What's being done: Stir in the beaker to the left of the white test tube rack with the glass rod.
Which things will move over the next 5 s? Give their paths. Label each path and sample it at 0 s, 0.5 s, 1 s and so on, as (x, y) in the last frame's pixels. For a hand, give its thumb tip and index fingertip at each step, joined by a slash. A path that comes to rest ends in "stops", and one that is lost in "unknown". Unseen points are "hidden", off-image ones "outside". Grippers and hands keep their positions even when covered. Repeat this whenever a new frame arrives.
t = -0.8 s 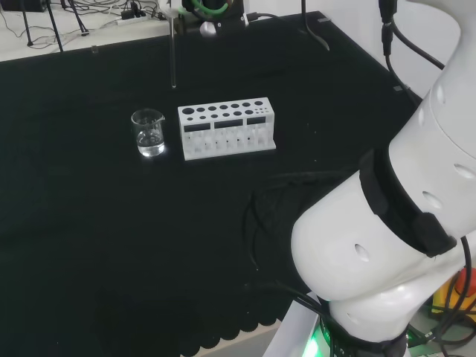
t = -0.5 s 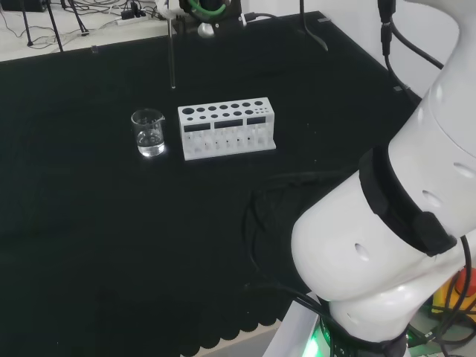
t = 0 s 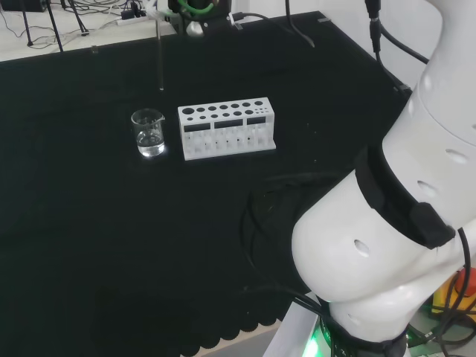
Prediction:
glass rod: (158, 45) (153, 52) (147, 59) (143, 68) (142, 85) (144, 99) (147, 98) (154, 97) (148, 105) (138, 103) (149, 99)
robot hand: (161, 14)/(154, 15) (156, 22)/(148, 23) (150, 30)/(143, 31) (145, 39)/(138, 41) (144, 55)/(137, 58) (145, 66)/(139, 71) (149, 65)/(143, 70) (156, 65)/(150, 70) (150, 73)/(144, 78) (141, 71)/(135, 77) (151, 66)/(145, 72)

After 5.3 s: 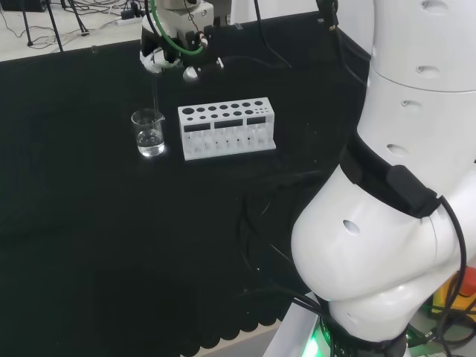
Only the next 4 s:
glass rod: (155, 97) (148, 103) (140, 101) (145, 101) (139, 105) (142, 98) (152, 96) (147, 103) (140, 100)
robot hand: (158, 63)/(152, 68) (151, 71)/(145, 76) (141, 69)/(135, 74) (147, 69)/(141, 74) (141, 74)/(135, 79) (144, 65)/(138, 71) (154, 63)/(148, 68) (150, 71)/(144, 77) (142, 68)/(136, 73)

